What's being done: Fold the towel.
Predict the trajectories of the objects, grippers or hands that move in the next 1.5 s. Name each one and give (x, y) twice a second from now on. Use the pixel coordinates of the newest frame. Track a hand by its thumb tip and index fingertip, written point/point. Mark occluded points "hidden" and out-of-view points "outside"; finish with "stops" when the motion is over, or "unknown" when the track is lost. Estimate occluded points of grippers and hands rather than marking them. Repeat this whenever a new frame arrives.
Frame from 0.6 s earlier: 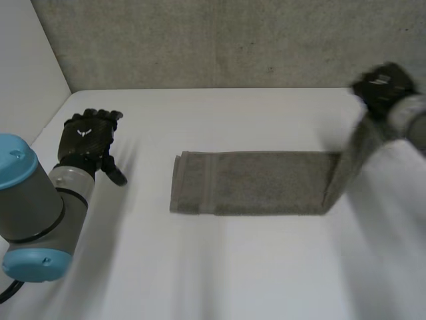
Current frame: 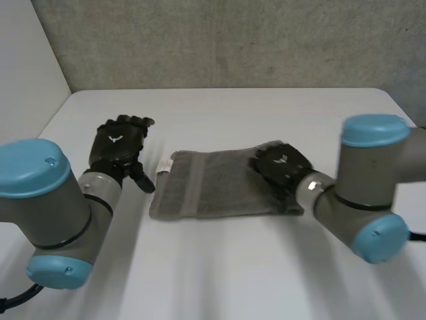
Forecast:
gray towel: (227, 182) (238, 183) (203, 193) (204, 194)
left hand: (152, 191)/(152, 123) (163, 190)/(165, 120) (161, 168)/(160, 94) (176, 184)/(180, 115)
right hand: (280, 205)/(254, 170) (292, 152)/(280, 137) (216, 197)/(180, 157) (249, 179)/(229, 126)

